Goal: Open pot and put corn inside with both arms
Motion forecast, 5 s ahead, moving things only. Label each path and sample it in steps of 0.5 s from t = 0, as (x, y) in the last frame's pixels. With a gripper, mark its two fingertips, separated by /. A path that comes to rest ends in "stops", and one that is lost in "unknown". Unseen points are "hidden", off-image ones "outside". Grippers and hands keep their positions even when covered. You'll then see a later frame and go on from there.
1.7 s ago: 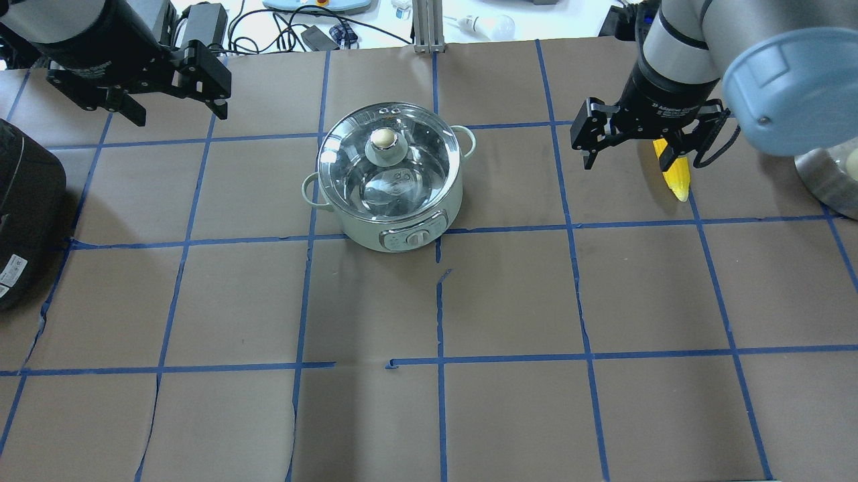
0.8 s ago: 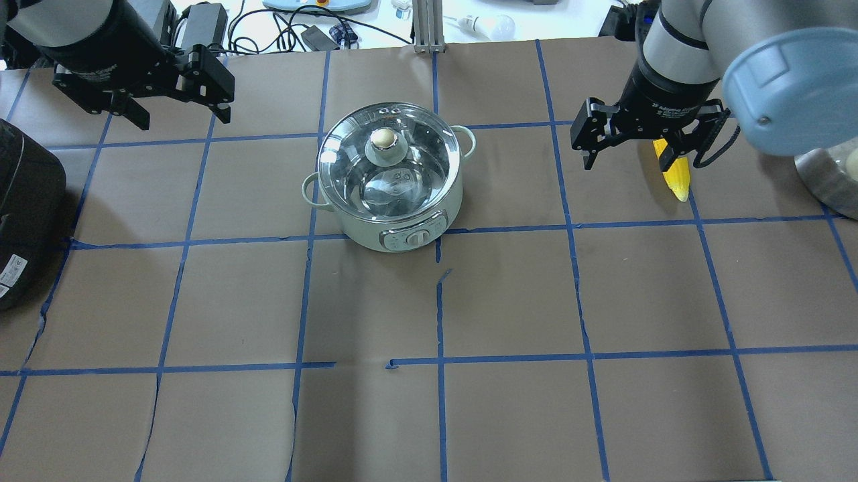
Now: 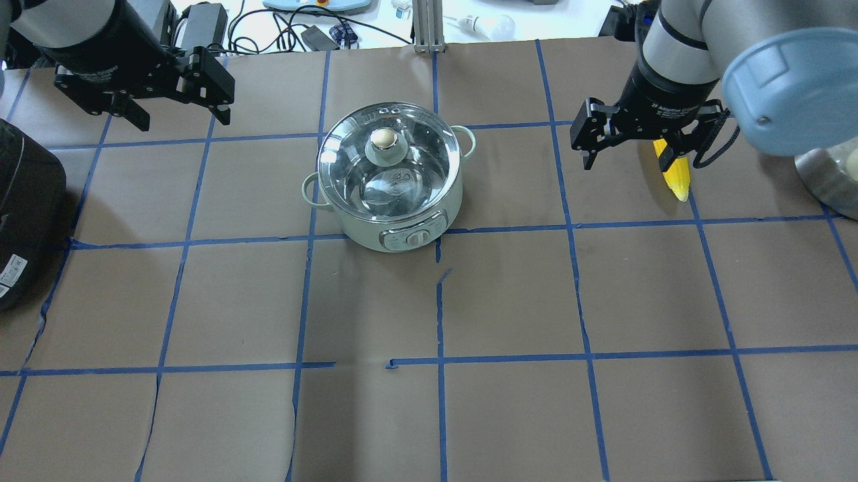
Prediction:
robot's left gripper: (152, 125)/(226, 118) (154, 126)/(227, 119) (153, 125)/(226, 118) (155, 125)/(228, 118) (157, 127)/(230, 120) (161, 131)/(233, 123) (166, 126)/(238, 119) (226, 76)/(292, 66) (326, 86)/(381, 74) (351, 116)/(403, 107) (355, 135)/(406, 128)
robot's right gripper: (590, 164)/(659, 166) (591, 157)/(660, 159) (594, 142)/(663, 144) (600, 136)/(669, 139) (606, 137)/(675, 140) (606, 138)/(675, 141) (605, 145)/(674, 148) (615, 147)/(684, 149) (634, 140)/(700, 145) (648, 133)/(704, 139) (656, 140)/(707, 146)

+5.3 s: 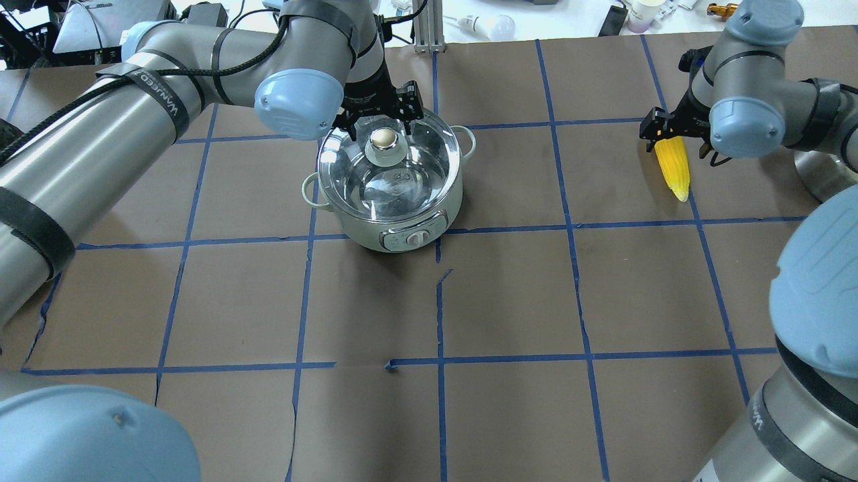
glass pot lid: (389, 161) (389, 161) (389, 161) (388, 159) (378, 146) (294, 130) (170, 136) (154, 175) (164, 198) (182, 213) (184, 217)
yellow corn cob: (670, 157) (670, 157) (668, 156) (672, 134) (633, 109) (549, 102) (450, 121) (407, 155) (391, 172) stops
robot's left gripper: (357, 136)/(407, 130) (367, 141)/(408, 135) (371, 151)/(404, 147) (372, 147)/(400, 143) (363, 131)/(392, 127) (256, 109)/(286, 103) (140, 125)/(168, 118) (126, 176)/(150, 172) (152, 197)/(175, 194) (162, 205)/(184, 203) (164, 209)/(187, 207)
robot's right gripper: (652, 146)/(700, 152) (649, 154)/(694, 159) (655, 158)/(684, 161) (665, 135)/(686, 137) (615, 108)/(635, 110) (539, 95)/(556, 96) (445, 116)/(463, 118) (394, 155)/(411, 157) (386, 164)/(402, 165) (369, 161)/(417, 165) (412, 122)/(467, 126)

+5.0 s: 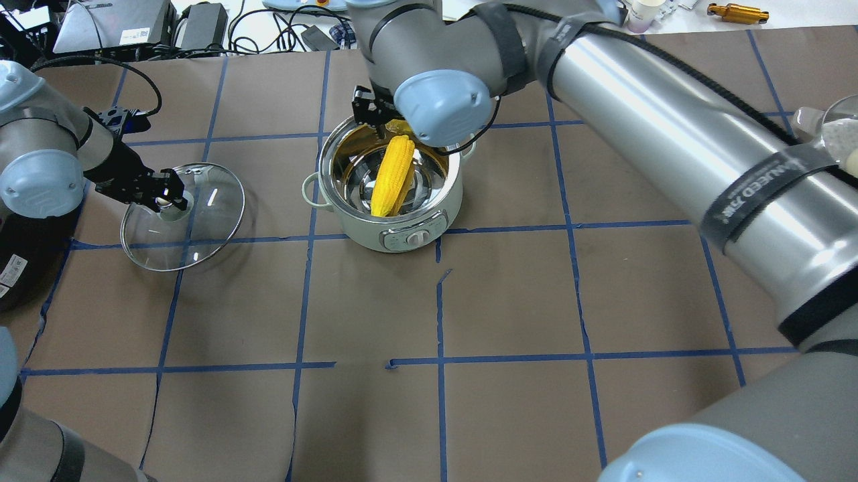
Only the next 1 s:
robot's left gripper: (164, 210)/(187, 207) (149, 203)/(189, 199) (142, 138)/(198, 135)
robot's right gripper: (419, 119)/(475, 123) (536, 97)/(598, 100) (598, 131)/(667, 133)

